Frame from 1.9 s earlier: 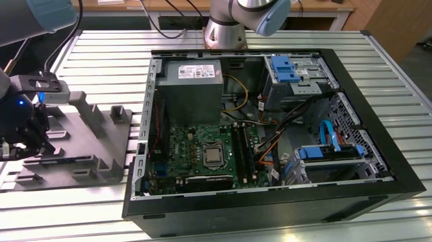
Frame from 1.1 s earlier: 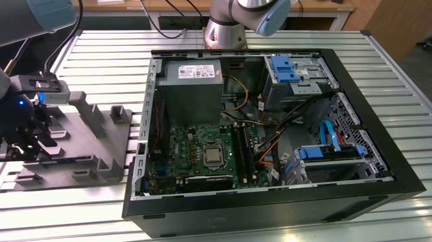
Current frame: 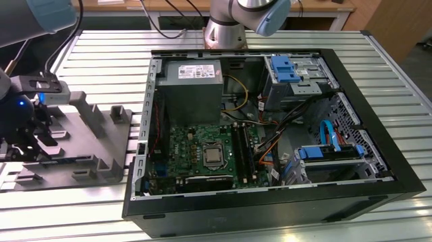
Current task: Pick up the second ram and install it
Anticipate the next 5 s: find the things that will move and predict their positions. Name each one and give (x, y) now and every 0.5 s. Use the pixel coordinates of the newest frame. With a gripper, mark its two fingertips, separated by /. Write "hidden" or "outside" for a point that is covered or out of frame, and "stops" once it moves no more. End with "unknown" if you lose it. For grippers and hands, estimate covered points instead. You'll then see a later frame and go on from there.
gripper: (54, 152)/(49, 166) (55, 153)/(49, 167) (55, 154)/(50, 168) (56, 155)/(51, 168) (57, 156)/(52, 169) (59, 157)/(55, 171) (63, 159)/(59, 172) (64, 159)/(61, 173) stops

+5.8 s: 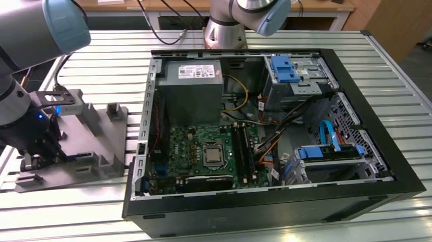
dark RAM stick: (59, 160) (59, 160) (59, 160) (59, 160) (58, 159) (55, 156) (52, 153) (49, 149) (45, 146) (41, 141) (36, 136)
gripper: (64, 166)/(64, 168) (64, 166)/(64, 168) (64, 166)/(64, 168) (64, 166)/(64, 168) (64, 165)/(63, 167) (61, 162)/(61, 164) (58, 159)/(57, 161) (55, 156)/(55, 158) (51, 152)/(51, 154) (47, 148)/(47, 150) (42, 143)/(41, 145)

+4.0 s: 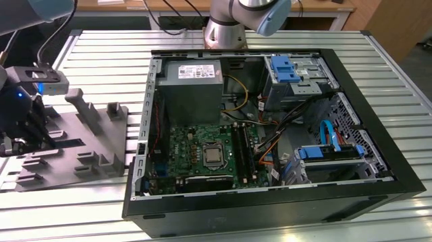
dark RAM stick: (45, 146) (41, 141) (36, 136) (30, 130) (24, 124) (18, 118) (12, 112) (10, 109) (8, 106) (16, 105) (29, 105)
gripper: (51, 152)/(51, 154) (47, 148)/(47, 150) (42, 143)/(41, 145) (36, 138)/(35, 140) (29, 132)/(28, 134) (21, 125)/(21, 127) (14, 118)/(13, 120) (8, 113)/(7, 115) (8, 113)/(7, 115) (14, 112)/(13, 114) (28, 111)/(28, 114)

